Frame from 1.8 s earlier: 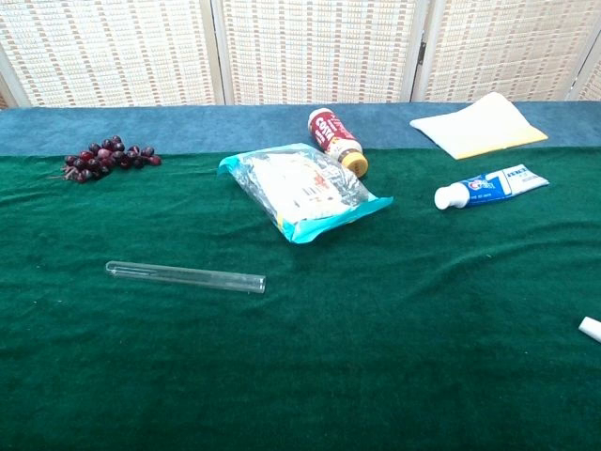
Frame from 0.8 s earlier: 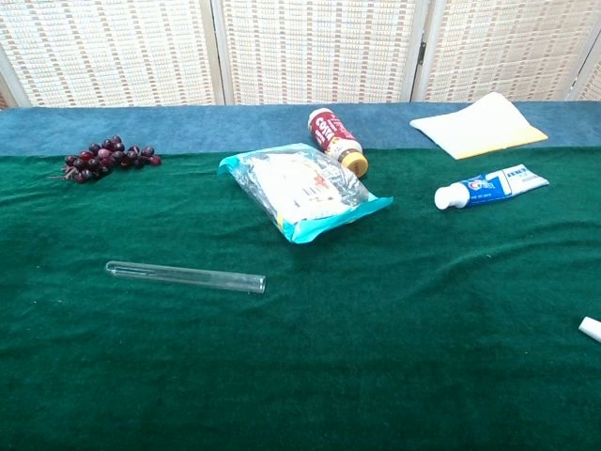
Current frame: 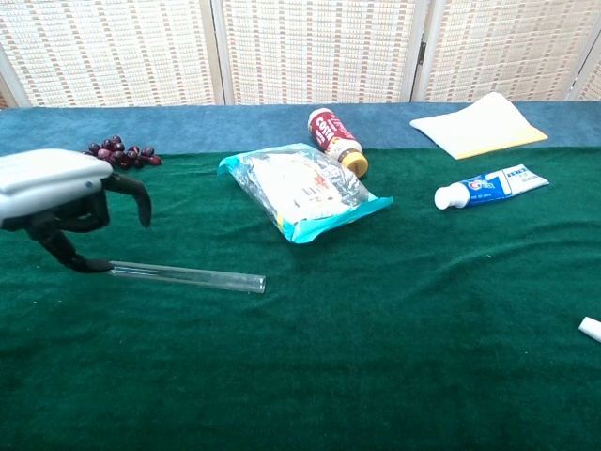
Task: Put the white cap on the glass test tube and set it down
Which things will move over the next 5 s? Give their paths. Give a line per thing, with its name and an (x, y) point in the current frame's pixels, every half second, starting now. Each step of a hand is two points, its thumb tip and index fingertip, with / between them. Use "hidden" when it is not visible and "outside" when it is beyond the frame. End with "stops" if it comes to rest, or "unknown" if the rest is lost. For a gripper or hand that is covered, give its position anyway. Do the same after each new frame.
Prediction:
glass test tube: (185, 277) (185, 277) (185, 277) (184, 277) (180, 275) (170, 251) (155, 228) (149, 228) (148, 233) (145, 236) (143, 235)
white cap: (593, 329) (593, 329) (593, 329) (593, 329) (593, 329) (593, 329) (593, 329) (593, 329) (591, 330) (580, 319) (570, 308)
left robot hand: (112, 266)/(146, 225) (143, 281)/(170, 248) (169, 288)/(189, 265) (179, 286)/(192, 270) (176, 285)/(186, 269) (166, 261)/(176, 243) (151, 239)/(160, 220) (143, 239)/(152, 220) (141, 245)/(151, 225) (138, 247)/(147, 228) (136, 246)/(144, 227)
right robot hand: outside outside outside outside outside outside outside (599, 318)/(593, 225) (599, 324)/(575, 233) (587, 314)/(547, 223) (581, 292)/(539, 198)

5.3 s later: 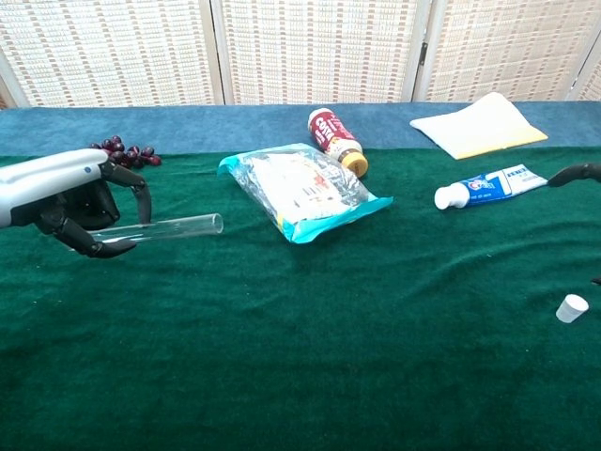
glass test tube: (144, 232) (143, 236) (139, 239) (138, 239) (135, 241) (132, 242) (134, 234) (162, 218) (204, 205) (230, 205) (232, 204)
white cap: (572, 308) (572, 308) (572, 308) (572, 308) (572, 308) (572, 309) (559, 289) (483, 210) (375, 113) (329, 116) (322, 120)
left robot hand: (136, 243)/(145, 225) (135, 247)/(143, 228) (129, 250)/(138, 231) (128, 251)/(137, 232) (126, 252)/(135, 233) (124, 253)/(134, 234) (126, 245)/(135, 226) (154, 231)/(162, 212) (195, 222)/(203, 203) (222, 224)/(228, 205) (224, 224)/(230, 205)
right robot hand: (592, 281)/(549, 183) (599, 306)/(599, 276) (599, 309)/(589, 279) (595, 310)/(568, 281) (582, 315)/(561, 290) (578, 315)/(565, 296) (567, 295)/(555, 275) (493, 214)/(481, 193) (386, 115)/(374, 93) (339, 118)/(327, 97) (332, 122)/(319, 101)

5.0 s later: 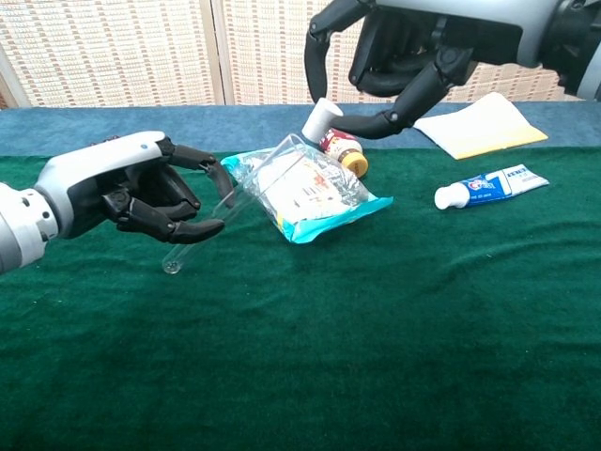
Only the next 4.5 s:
glass test tube: (232, 204) (235, 204) (237, 205) (229, 212) (224, 211) (206, 218) (176, 244) (180, 272) stops
white cap: (322, 120) (311, 128) (302, 133) (296, 146) (297, 155) (281, 188) (258, 242) (257, 282) stops
left robot hand: (224, 224)/(230, 205) (227, 223)/(233, 204) (229, 222)/(235, 203) (228, 223)/(233, 205) (223, 222)/(229, 205) (202, 230)/(209, 213) (178, 253)/(185, 236) (183, 281)/(189, 265) (163, 271)/(190, 233) outside
right robot hand: (332, 122)/(319, 101) (321, 131)/(309, 110) (311, 138)/(298, 117) (303, 155)/(292, 135) (308, 156)/(285, 124) (357, 124)/(296, 55) (459, 93)/(398, 17) (545, 112)/(487, 39) (599, 127)/(556, 51) outside

